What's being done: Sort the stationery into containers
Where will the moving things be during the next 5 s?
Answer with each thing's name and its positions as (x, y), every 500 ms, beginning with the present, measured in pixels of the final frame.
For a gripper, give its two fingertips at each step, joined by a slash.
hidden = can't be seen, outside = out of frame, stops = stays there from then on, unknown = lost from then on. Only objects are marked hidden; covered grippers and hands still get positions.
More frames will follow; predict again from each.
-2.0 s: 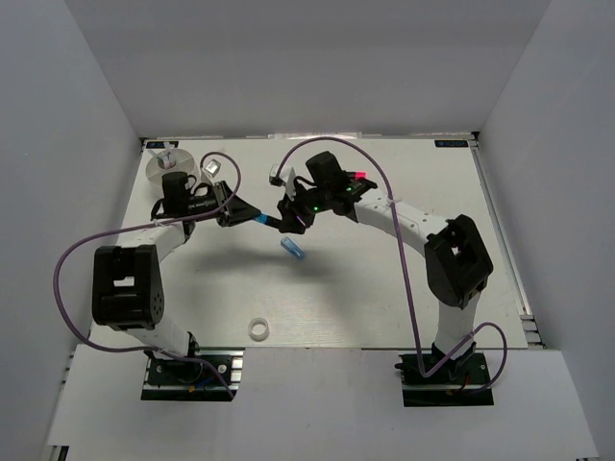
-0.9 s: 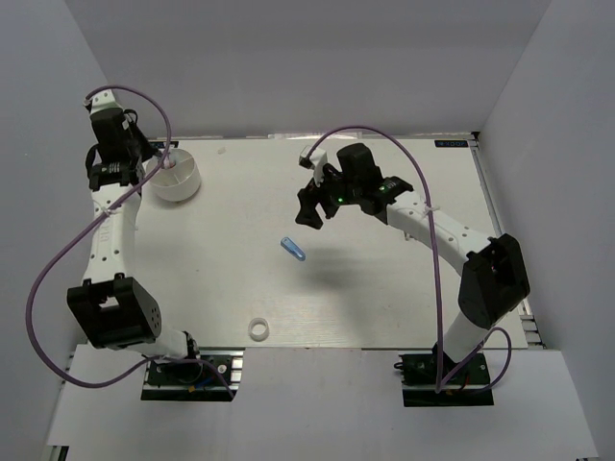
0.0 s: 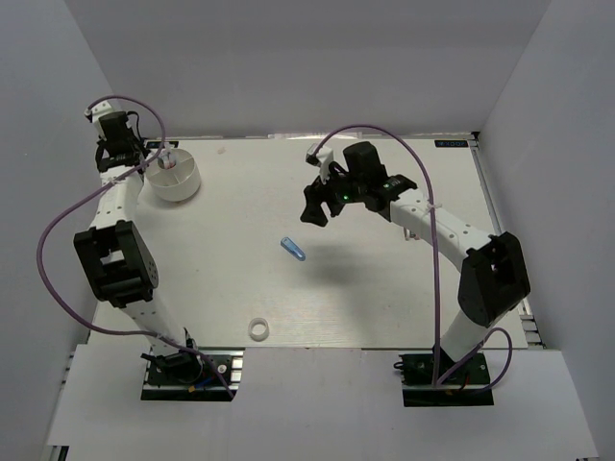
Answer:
black highlighter with pink cap: hidden hidden hidden hidden (349, 176) (349, 176) (348, 176) (347, 193) (337, 218) (331, 233) (331, 237)
robot's left gripper: (129, 153)/(133, 151) (135, 149)/(139, 147) (135, 154)/(142, 149) (132, 148)/(144, 141) (157, 132)/(176, 131) (176, 146)/(193, 146) (178, 150)/(194, 150) (184, 161)/(201, 161) (246, 202)/(258, 207) (290, 220)/(295, 239) (323, 255)/(315, 272)
robot's right gripper: (301, 218)/(313, 201) (304, 221)/(316, 204) (305, 222)/(318, 206) (318, 210)/(334, 197) (347, 185)/(363, 168) (351, 179)/(365, 161) (349, 182)/(357, 171) (350, 196)/(353, 190) (343, 227)/(346, 222) (331, 235)/(335, 235) (329, 237)/(336, 238)

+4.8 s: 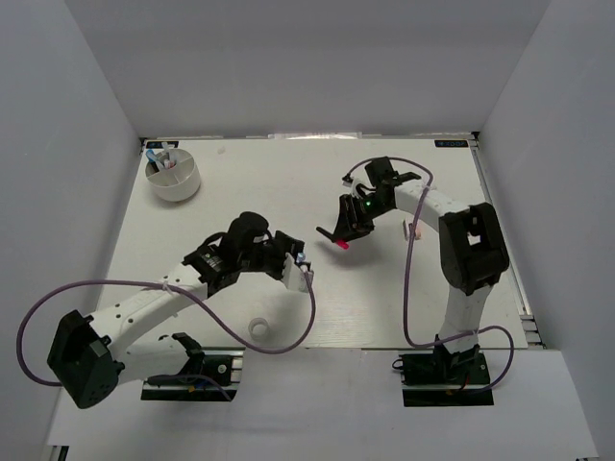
black highlighter with pink cap: (332, 238) (330, 236) (327, 240) (323, 240) (322, 238) (321, 237) (320, 242) (318, 222) (317, 207) (135, 146) (137, 160)
robot's left gripper: (304, 243)/(301, 262) (336, 263)/(328, 278) (338, 257)/(331, 271) (335, 253)/(329, 267) (335, 248)/(329, 260) (333, 247)/(330, 255) (329, 250)/(328, 253) (333, 249)/(334, 254) (262, 150)/(266, 150) (131, 133)/(134, 130) (118, 156)/(121, 153)
robot's right gripper: (332, 241)/(338, 242) (328, 239)/(335, 240) (325, 244)/(333, 246) (321, 243)/(329, 245) (320, 244)/(328, 245) (320, 243)/(329, 244) (317, 242)/(330, 243) (369, 173)/(390, 169) (399, 152)/(418, 152) (397, 162)/(414, 162) (394, 166)/(410, 166)

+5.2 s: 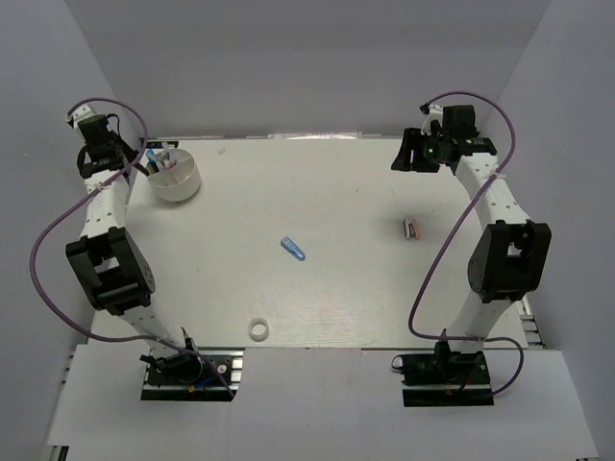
black highlighter with pink cap: (137, 165) (144, 162) (147, 160) (148, 162) (150, 169) (151, 171) hidden hidden (150, 171) stops
translucent blue correction tape: (293, 249) (293, 249) (293, 249) (293, 249) (293, 249) (293, 249) (293, 249) hidden (291, 251) (283, 233) (278, 223)
robot's left gripper: (121, 155)/(124, 152) (127, 150)/(130, 147) (130, 145)/(133, 143) (133, 151)/(136, 149) (137, 158)/(150, 150) (138, 136)/(156, 134) (166, 164)/(187, 169) (173, 169)/(193, 174) (178, 170)/(198, 174) (230, 202)/(241, 205) (258, 218)/(266, 220)
robot's right gripper: (393, 167)/(409, 168) (392, 168)/(407, 169) (390, 171)/(405, 172) (387, 171)/(402, 172) (381, 184)/(387, 184) (325, 222)/(333, 216) (299, 250)/(309, 241) (292, 259)/(302, 249) (299, 254)/(300, 252) (289, 241)/(292, 236) (285, 231)/(288, 226)

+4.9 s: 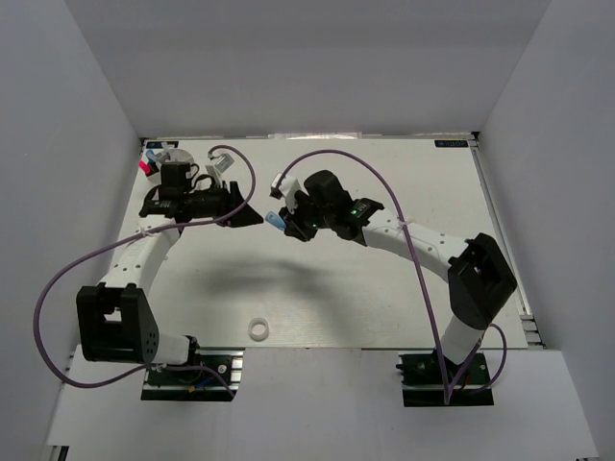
robot's left gripper: (255, 217)/(263, 219) (263, 220)/(270, 221) (267, 217)/(269, 217) (259, 212)/(262, 212) (204, 116)/(209, 116) (189, 124)/(193, 125) (165, 119)/(169, 120) (172, 132)/(176, 133) (176, 140)/(180, 141) (175, 141)/(182, 142) (174, 130)/(185, 131)
robot's right gripper: (286, 231)/(288, 227) (282, 233)/(285, 228) (281, 234)/(284, 229) (280, 235)/(293, 216) (303, 217)/(318, 201) (306, 220)/(320, 205) (307, 226)/(320, 212) stops

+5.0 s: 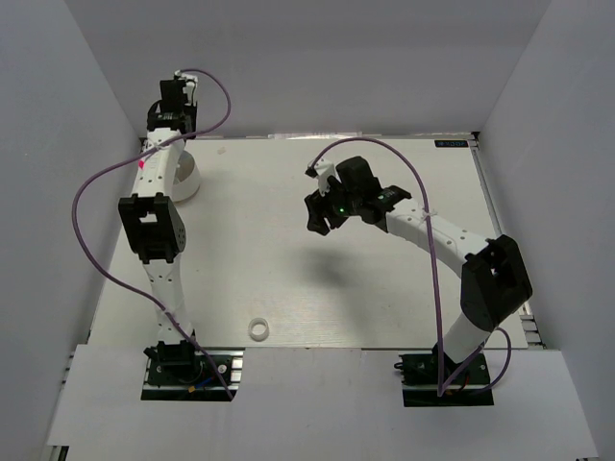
small pink stapler: hidden hidden (411, 229) (411, 229) (411, 229) (411, 229) (411, 229) (404, 230) (396, 231) (365, 240) (329, 250)
robot's left gripper: (174, 130)/(185, 131) (198, 117)/(210, 122) (220, 189)/(231, 195) (220, 186)/(231, 192) (219, 187)/(231, 194) (223, 188)/(234, 194) (225, 187)/(236, 193) (224, 185)/(236, 191) (229, 189)/(240, 195) (259, 210)/(265, 214) (279, 234)/(287, 239)
robot's right gripper: (309, 226)/(321, 215) (362, 224)/(377, 215) (414, 231)/(425, 227) (415, 231)/(423, 229) (400, 232)/(409, 230) (401, 227)/(409, 225) (403, 227)/(410, 225) (406, 233)/(410, 232) (401, 236)/(401, 236) (370, 242)/(370, 242) (322, 262)/(322, 262)

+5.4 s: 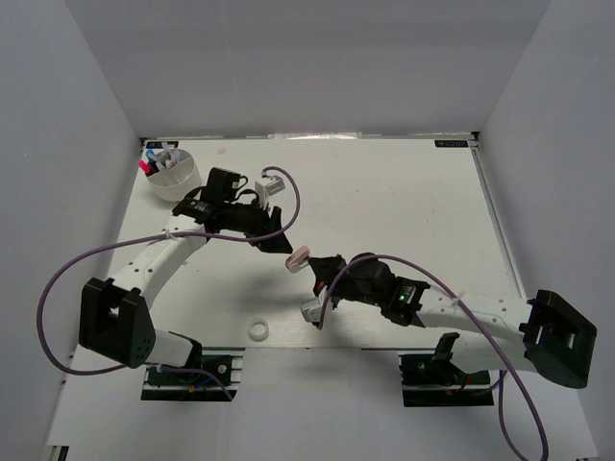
small pink stapler: (298, 259) (297, 261) (295, 261) (295, 261) (295, 260) (254, 219) (204, 174) (185, 165) (184, 170) stops
robot's left gripper: (284, 242)/(293, 250) (290, 249)/(299, 258) (295, 248)/(301, 255) (296, 249)/(303, 257) (298, 252)/(301, 255) (260, 219)/(265, 221) (195, 153)/(202, 154) (182, 156)/(188, 157) stops
robot's right gripper: (309, 261)/(309, 261) (307, 263)/(307, 263) (306, 264)/(306, 264) (306, 263)/(306, 263) (308, 267)/(304, 255) (321, 251)/(325, 221) (326, 228)/(339, 199) (329, 236)/(341, 208) stops

